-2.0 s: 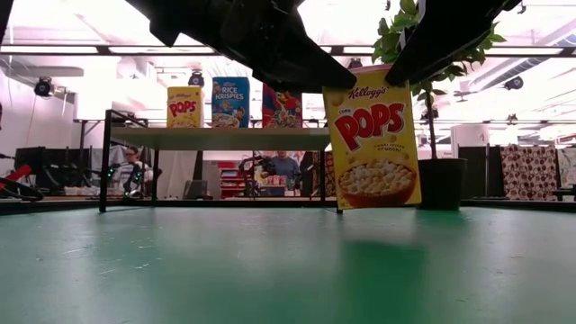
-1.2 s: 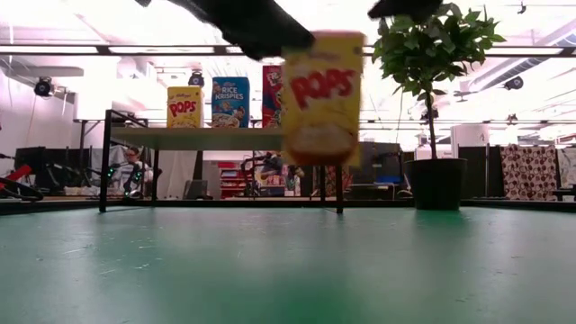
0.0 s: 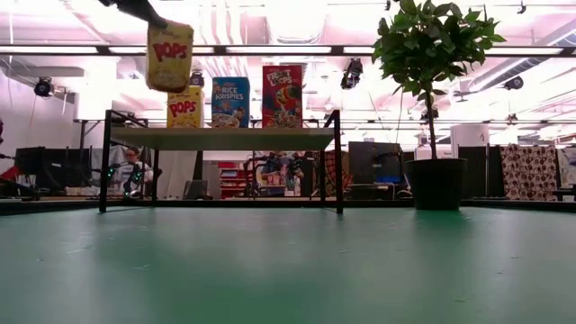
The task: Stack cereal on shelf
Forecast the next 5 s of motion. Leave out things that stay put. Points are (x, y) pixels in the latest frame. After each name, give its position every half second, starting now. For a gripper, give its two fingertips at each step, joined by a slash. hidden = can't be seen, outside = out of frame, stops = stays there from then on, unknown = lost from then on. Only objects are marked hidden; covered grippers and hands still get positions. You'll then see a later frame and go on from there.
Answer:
yellow Corn Pops box: (170, 57) (175, 81) (176, 92) (177, 98) stops
robot's left gripper: (167, 24)/(169, 24) (176, 56)/(175, 55) (178, 69)/(179, 69) (178, 76)/(180, 76) (174, 71)/(177, 73) (175, 63)/(182, 59) (175, 64)/(183, 60) (165, 77)/(174, 74) (169, 79)/(178, 75) stops
robot's right gripper: outside outside outside outside outside outside outside/(344, 2) outside/(346, 7) stops

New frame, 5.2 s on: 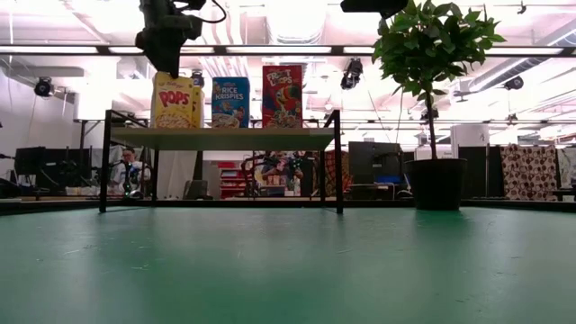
robot's left gripper: (170, 82)/(176, 79) (170, 82)/(172, 79) (170, 82)/(172, 80) (173, 81)/(171, 79) (185, 79)/(179, 77) (191, 72)/(187, 71) (188, 76)/(187, 76) (191, 74)/(191, 74) (188, 70)/(188, 70) (168, 73)/(168, 73) (158, 90)/(158, 90)

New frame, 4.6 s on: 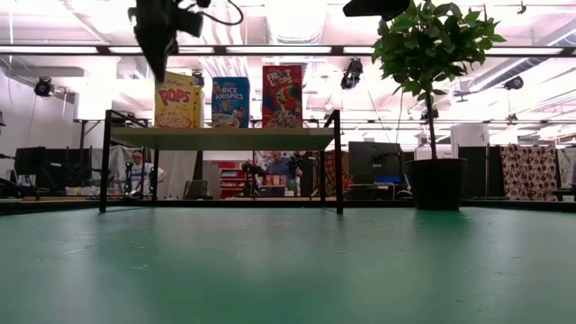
robot's left gripper: (162, 81)/(162, 81) (159, 91)/(159, 91) (157, 89)/(157, 89) (152, 85)/(152, 85) (157, 85)/(157, 85) (184, 86)/(184, 86) (192, 91)/(192, 91) (197, 70)/(197, 70) (191, 23)/(191, 23) outside outside
robot's right gripper: outside/(349, 11) outside/(349, 11) outside/(349, 11) outside/(349, 11) outside/(349, 11) outside/(349, 11) outside/(349, 11) outside/(349, 11) (371, 6)/(357, 31) (399, 20)/(394, 55) outside/(534, 49)

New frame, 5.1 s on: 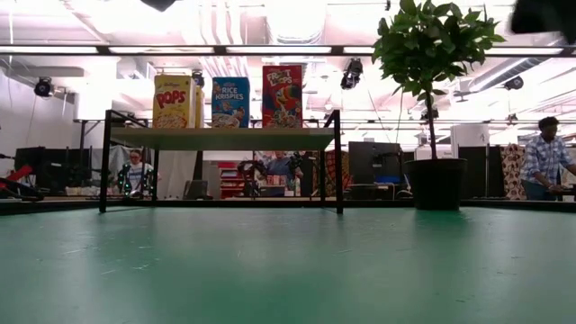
yellow Corn Pops box: hidden hidden hidden hidden hidden hidden (340, 13) (313, 10) (268, 6) (230, 10) (223, 48)
robot's right gripper: outside outside outside outside outside outside outside/(480, 27) outside outside outside/(249, 4) (226, 49)/(232, 50)

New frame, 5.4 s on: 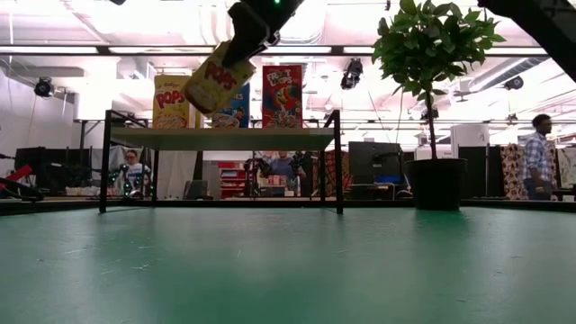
yellow Corn Pops box: (218, 78) (226, 86) (234, 93) (237, 94) stops
robot's left gripper: outside outside outside outside outside outside outside outside (249, 21)/(249, 21) (252, 47)/(251, 46) (257, 64)/(252, 60)
robot's right gripper: (227, 66)/(231, 66) (225, 68)/(231, 68) (225, 65)/(232, 65) (228, 54)/(235, 54) (261, 22)/(263, 29) (288, 15)/(285, 27) (319, 0)/(313, 13) outside/(345, 7) outside/(353, 3) outside/(360, 8) (371, 2)/(360, 12)

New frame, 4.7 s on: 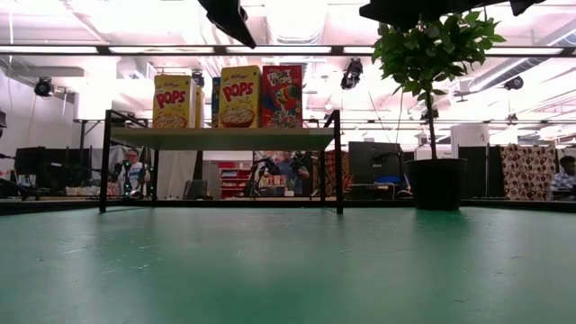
yellow Corn Pops box: (239, 96) (239, 96) (239, 96) (239, 95) (239, 95) (239, 94) (237, 93) (228, 93) (204, 89) (184, 83) (174, 78)
robot's left gripper: (255, 47)/(252, 44) (257, 67)/(251, 63) (254, 74)/(249, 69) (253, 74)/(247, 67) (252, 75)/(247, 69) (251, 74)/(247, 69) (251, 74)/(248, 70) (244, 73)/(240, 68) (218, 72)/(213, 66) (194, 67)/(190, 62) (184, 67)/(179, 62)

